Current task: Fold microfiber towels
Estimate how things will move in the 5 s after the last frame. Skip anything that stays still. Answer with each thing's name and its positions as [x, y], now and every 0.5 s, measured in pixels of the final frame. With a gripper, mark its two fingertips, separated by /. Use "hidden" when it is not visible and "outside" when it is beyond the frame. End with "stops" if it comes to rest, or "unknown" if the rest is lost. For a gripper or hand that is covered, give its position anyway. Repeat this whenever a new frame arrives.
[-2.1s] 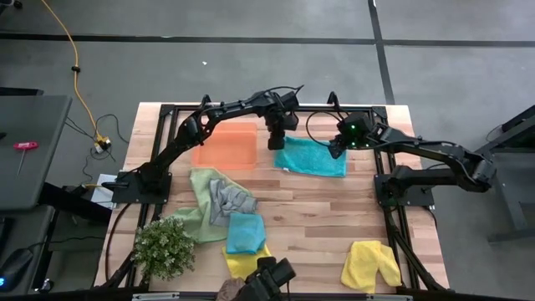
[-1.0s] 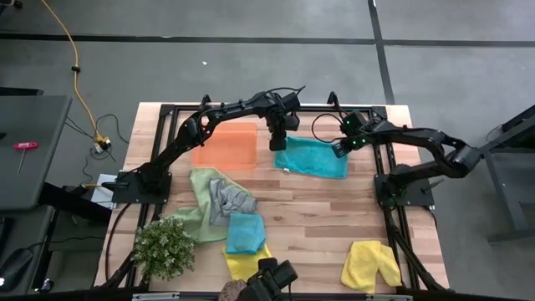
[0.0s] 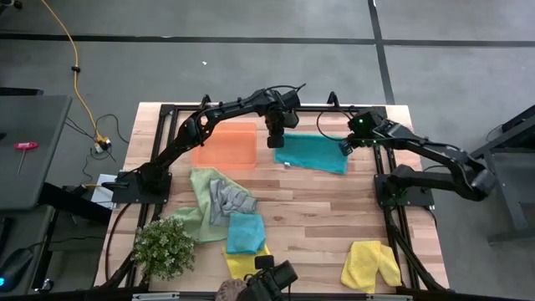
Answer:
robot's left gripper: [278, 136]/[278, 136] [279, 134]/[279, 134] [283, 134]/[283, 134] [285, 135]/[285, 135] [286, 141]/[286, 141] [289, 140]/[289, 140] [282, 133]/[282, 133] [273, 134]/[273, 134] [273, 136]/[273, 136] [269, 147]/[269, 147] [267, 148]/[267, 149]
robot's right gripper: [348, 139]/[348, 139] [345, 141]/[345, 141] [348, 143]/[348, 143] [345, 148]/[345, 148] [348, 151]/[348, 151] [349, 150]/[349, 150] [340, 149]/[340, 149] [341, 153]/[341, 153] [338, 166]/[338, 166] [338, 168]/[338, 168] [337, 172]/[337, 172]

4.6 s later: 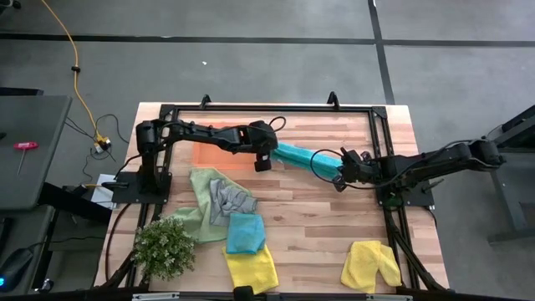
teal microfiber towel: [307, 160] [306, 160] [309, 160] [310, 161] [310, 161] [309, 160] [307, 159] [306, 156] [309, 153] [313, 150] [308, 150]
robot's left gripper: [269, 147]/[269, 148] [266, 147]/[267, 150] [280, 142]/[280, 152] [282, 142]/[282, 152] [283, 142]/[283, 152] [284, 143]/[285, 153] [281, 139]/[282, 149] [273, 138]/[275, 149] [254, 142]/[256, 152] [252, 140]/[256, 151] [253, 137]/[256, 148]
robot's right gripper: [338, 169]/[338, 169] [336, 173]/[338, 172] [335, 166]/[342, 162] [342, 174]/[350, 173] [335, 173]/[341, 175] [335, 170]/[341, 171] [331, 167]/[338, 168] [338, 163]/[338, 163] [336, 161]/[336, 161] [343, 144]/[343, 144] [321, 144]/[321, 144]

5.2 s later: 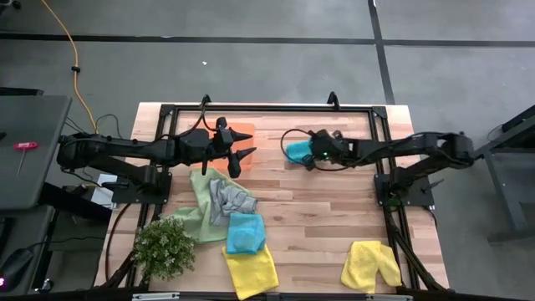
teal microfiber towel: [304, 151] [292, 152] [287, 154] stops
robot's left gripper: [253, 137]/[256, 148] [253, 137]/[256, 148] [253, 137]/[256, 148] [252, 139]/[255, 150] [251, 137]/[253, 148] [241, 128]/[243, 138] [247, 133]/[250, 143] [268, 147]/[270, 157] [280, 149]/[283, 158] [281, 140]/[285, 149] [286, 150]/[287, 152]
robot's right gripper: [308, 147]/[308, 147] [289, 154]/[289, 154] [280, 157]/[281, 156] [275, 149]/[279, 141] [305, 139]/[310, 131] [302, 142]/[306, 134] [300, 148]/[303, 139] stops

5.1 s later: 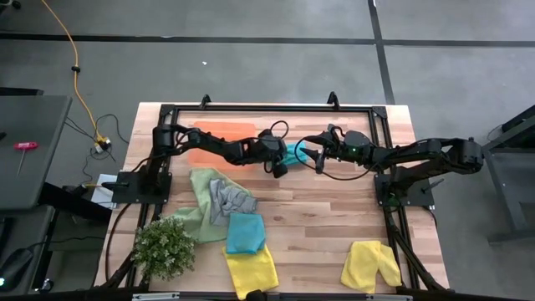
teal microfiber towel: [288, 154] [288, 154] [287, 154] [287, 154] [287, 154] [287, 154] [284, 156] [283, 158] [292, 145] [304, 147] [316, 150]
robot's left gripper: [286, 152]/[286, 152] [286, 152]/[286, 152] [286, 146]/[288, 153] [281, 135]/[285, 146] [242, 123]/[247, 135] [232, 124]/[237, 136] stops
robot's right gripper: [300, 148]/[303, 139] [300, 148]/[303, 139] [300, 148]/[303, 139] [300, 149]/[303, 140] [301, 147]/[304, 138] [296, 146]/[302, 139] [283, 157]/[287, 149] [286, 164]/[289, 155] [298, 153]/[304, 145] [320, 155]/[325, 147] [311, 150]/[316, 142]

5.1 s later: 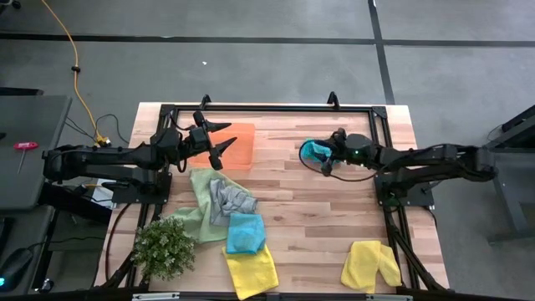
teal microfiber towel: [318, 150] [319, 150] [320, 150] [319, 149] [320, 148] [321, 146] [312, 143] [277, 141] [241, 139] [233, 134] [234, 138]
robot's left gripper: [232, 124]/[237, 137] [232, 125]/[237, 137] [232, 125]/[237, 137] [232, 125]/[237, 137] [232, 125]/[237, 137] [232, 125]/[237, 137] [232, 124]/[237, 136] [216, 122]/[222, 134] [214, 126]/[219, 139] stops
robot's right gripper: [310, 153]/[314, 145] [309, 160]/[312, 150] [318, 166]/[321, 156] [319, 163]/[321, 154] [319, 164]/[321, 155] [324, 158]/[325, 156] [314, 150]/[314, 150] [278, 134]/[278, 134] [236, 135]/[236, 135] [239, 126]/[239, 126] [241, 139]/[241, 139]

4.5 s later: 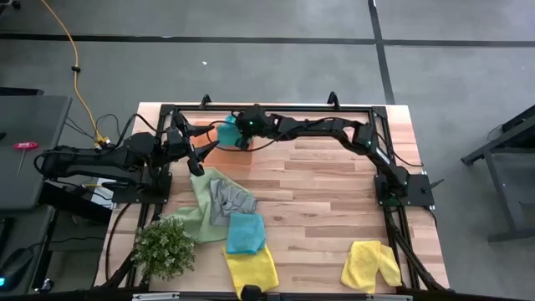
teal microfiber towel: [233, 134] [234, 138] [235, 143] [236, 145] [235, 145] [236, 144] [235, 145] [233, 145] stops
robot's left gripper: [215, 127]/[220, 140] [215, 127]/[220, 140] [215, 127]/[220, 140] [216, 128]/[220, 141] [217, 129]/[221, 142] [241, 132]/[246, 143] [251, 137]/[251, 138] [238, 148]/[238, 148] [237, 131]/[237, 131] [252, 152]/[252, 152] [251, 155]/[252, 159]
robot's right gripper: [239, 126]/[239, 126] [241, 139]/[241, 139] [239, 148]/[240, 143] [240, 150]/[240, 137] [276, 148]/[278, 135] [293, 151]/[294, 137] stops

